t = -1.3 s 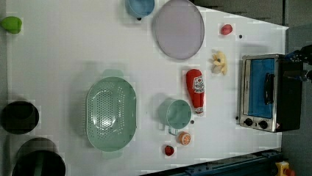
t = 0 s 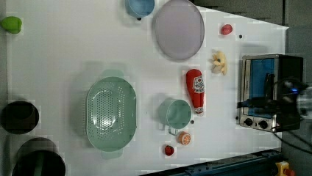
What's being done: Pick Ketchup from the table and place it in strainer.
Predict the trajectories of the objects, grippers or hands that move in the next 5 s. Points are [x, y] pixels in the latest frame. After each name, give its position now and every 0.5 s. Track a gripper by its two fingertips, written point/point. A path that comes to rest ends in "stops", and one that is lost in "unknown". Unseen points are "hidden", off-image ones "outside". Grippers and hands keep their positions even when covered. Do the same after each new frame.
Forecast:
red plush ketchup bottle: [195, 89] [195, 89] [195, 89] [195, 89] [194, 88] [208, 85] [229, 78] [224, 81] [165, 102] [122, 117] [113, 121]
robot gripper: [237, 105]/[249, 104] [220, 103]/[231, 102] [205, 96]/[217, 96] [190, 99]/[205, 99] [189, 98]/[197, 98] [205, 95]/[213, 94] [227, 89]/[235, 89] [220, 94]/[230, 94] [161, 116]/[171, 117] [117, 130]/[127, 131] [137, 122]/[148, 123]

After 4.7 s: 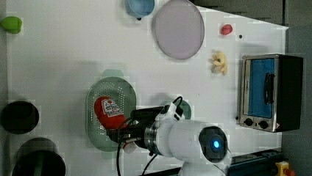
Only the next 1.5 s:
robot gripper: [107, 132]/[117, 133] [161, 114]/[172, 115] [215, 96]/[226, 97] [268, 78]/[281, 79]

